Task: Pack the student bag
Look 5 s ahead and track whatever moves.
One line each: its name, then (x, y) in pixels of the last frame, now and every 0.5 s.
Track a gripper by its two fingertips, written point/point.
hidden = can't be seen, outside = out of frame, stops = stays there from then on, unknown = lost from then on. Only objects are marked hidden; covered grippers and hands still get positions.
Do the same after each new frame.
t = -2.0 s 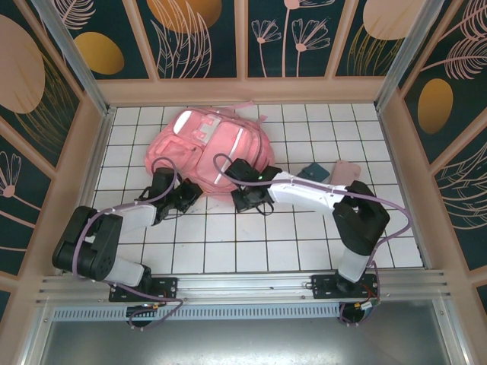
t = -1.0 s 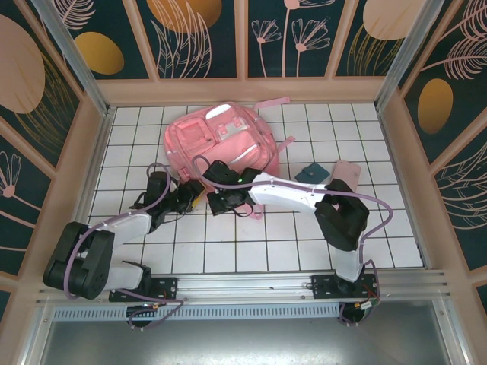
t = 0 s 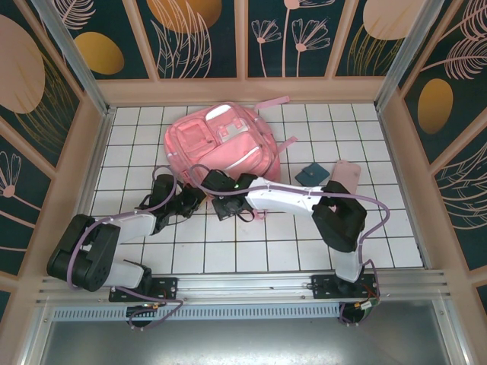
pink backpack: (223, 152) (223, 153) (221, 154) (219, 155) (213, 155) (205, 154) stops
robot's left gripper: (205, 196)/(206, 195) (206, 195)/(207, 194) (200, 195)/(201, 194) (200, 195)/(200, 194) stops
robot's right gripper: (229, 207)/(229, 207) (239, 201)/(239, 201) (250, 178)/(266, 180) (259, 172)/(268, 176) (245, 164)/(245, 164) (236, 160)/(237, 160) (240, 163)/(250, 167) (230, 186)/(245, 184) (222, 198)/(232, 196) (234, 194)/(235, 194) (259, 178)/(260, 178)

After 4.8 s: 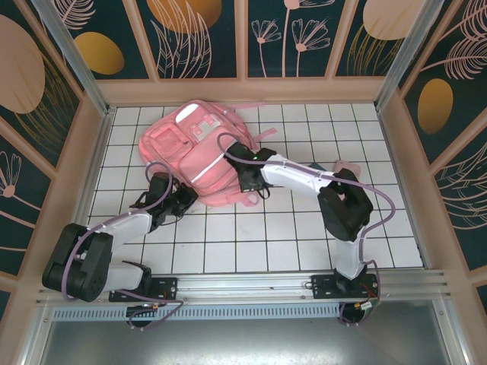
pink backpack: (202, 153) (205, 154) (228, 159) (227, 155) stops
robot's left gripper: (195, 195)/(196, 195) (194, 196)/(195, 195) (182, 184)/(189, 177) (175, 192)/(185, 182) (183, 190)/(187, 184) (186, 188)/(187, 188) (191, 187)/(191, 187) (188, 185)/(189, 184) (185, 184)/(186, 184) (185, 186)/(185, 186) (178, 186)/(186, 179)
robot's right gripper: (257, 183)/(257, 183) (249, 189)/(249, 189) (224, 208)/(224, 208) (200, 192)/(201, 192) (200, 198)/(200, 198) (212, 201)/(212, 201) (239, 193)/(239, 193) (231, 194)/(232, 194) (214, 196)/(214, 196) (243, 188)/(243, 188) (242, 183)/(254, 185)

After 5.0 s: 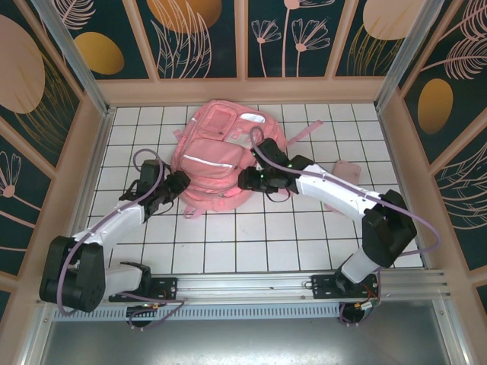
robot's left gripper: (178, 186)/(186, 179) (182, 178)/(196, 175) (201, 182)/(216, 186) (202, 182)/(215, 192) (199, 177)/(211, 190) (187, 168)/(207, 174) (179, 187)/(193, 180) (186, 187)/(197, 179) (190, 185)/(200, 178) (191, 186)/(198, 180) (192, 186)/(196, 183)
robot's right gripper: (242, 183)/(255, 185) (243, 179)/(251, 187) (241, 180)/(243, 183) (233, 168)/(233, 168) (235, 172)/(243, 175) (232, 178)/(246, 180) (221, 184)/(232, 185) (219, 184)/(225, 184) (217, 185)/(224, 185) (222, 187)/(222, 187) (231, 189)/(232, 189)

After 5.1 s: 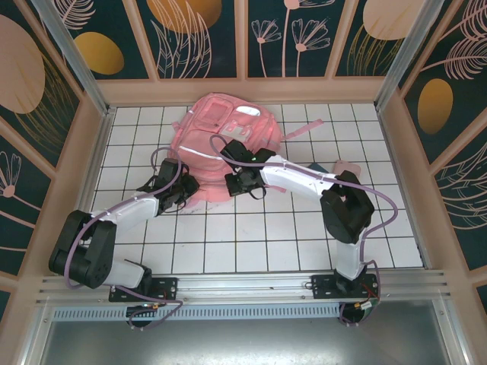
robot's left gripper: (192, 186)/(195, 184) (193, 187)/(194, 185) (191, 187)/(198, 182) (199, 157)/(216, 158) (216, 157)/(230, 167) (220, 158)/(222, 161) (213, 153)/(215, 155) (213, 153)/(215, 155) (213, 153)/(215, 155) (213, 154)/(215, 155) (216, 152)/(219, 153)
robot's right gripper: (238, 188)/(238, 188) (267, 173)/(267, 173) (274, 161)/(281, 161) (267, 143)/(282, 145) (265, 137)/(283, 140) (263, 138)/(277, 138) (251, 140)/(262, 137) (250, 151)/(256, 149) (246, 151)/(250, 150) (248, 152)/(248, 152) (235, 164)/(235, 164)

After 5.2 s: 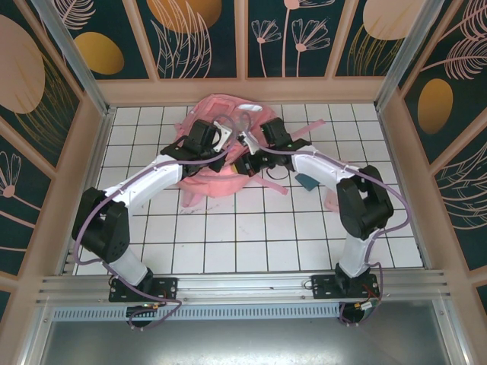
robot's left gripper: (219, 151)/(221, 153) (210, 137)/(225, 147) (220, 151)/(229, 164) (226, 154)/(227, 154) (224, 145)/(224, 146) (224, 150)/(224, 151) (223, 155)/(224, 155) (222, 156)/(223, 156) (221, 159)/(221, 159) (204, 141)/(220, 146) (216, 175)/(224, 176)
robot's right gripper: (234, 168)/(234, 168) (265, 150)/(265, 150) (266, 146)/(266, 146) (267, 144)/(267, 144) (248, 159)/(248, 159) (233, 173)/(240, 171) (258, 141)/(268, 148) (239, 138)/(245, 145) (241, 150)/(243, 153) (234, 149)/(235, 150) (233, 149)/(234, 150)

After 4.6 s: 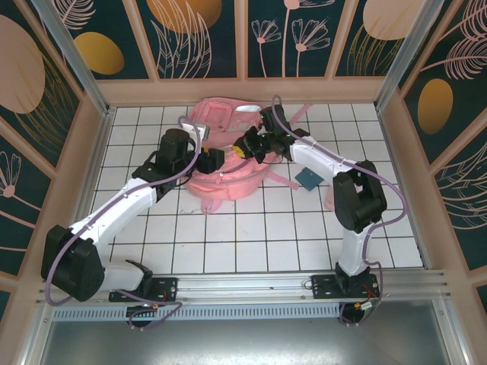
robot's left gripper: (207, 150)/(222, 153) (218, 176)/(224, 177) (213, 177)/(214, 177) (188, 176)/(189, 176) (184, 165)/(184, 165) (184, 165)/(185, 165) (184, 165)/(185, 166) (183, 166)/(183, 166) (179, 167)/(179, 167) (170, 161)/(180, 161) (154, 154)/(181, 148)
robot's right gripper: (233, 149)/(234, 150) (233, 149)/(234, 150) (237, 151)/(238, 152) (246, 152)/(246, 153) (248, 151)/(249, 152) (235, 143)/(251, 143) (203, 159)/(212, 148) (205, 157)/(206, 156) (210, 159)/(210, 157) (217, 167)/(222, 155) (292, 144)/(315, 149)

